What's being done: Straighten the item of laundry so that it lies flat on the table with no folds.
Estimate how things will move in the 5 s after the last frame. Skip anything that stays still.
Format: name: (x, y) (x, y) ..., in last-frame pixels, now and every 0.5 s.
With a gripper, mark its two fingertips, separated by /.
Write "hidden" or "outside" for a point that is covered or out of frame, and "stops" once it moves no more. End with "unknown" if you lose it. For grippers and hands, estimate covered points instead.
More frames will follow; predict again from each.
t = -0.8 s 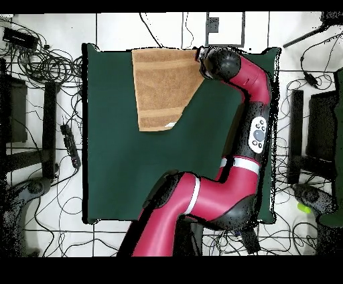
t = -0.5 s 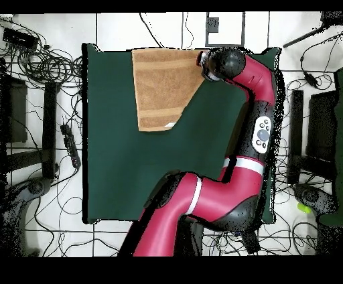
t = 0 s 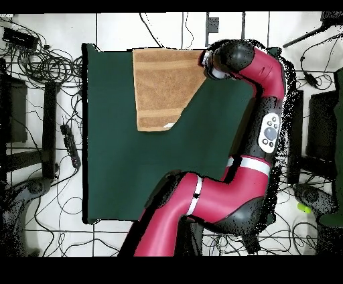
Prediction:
gripper: (202, 61)/(211, 66) (199, 57)/(208, 62) (189, 55)/(199, 59) (189, 56)/(200, 61) (201, 56)/(211, 62) (206, 53)/(216, 60) (203, 56)/(213, 62) (199, 52)/(209, 57) (205, 48)/(215, 53) (203, 54)/(213, 60) (192, 54)/(203, 59)

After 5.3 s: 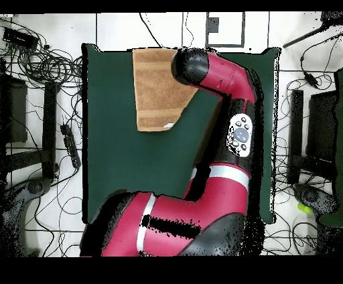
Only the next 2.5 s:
gripper: (189, 54)/(200, 59) (182, 59)/(192, 64) (193, 51)/(203, 55) (200, 48)/(209, 53) (208, 43)/(215, 50) (237, 31)/(242, 40)

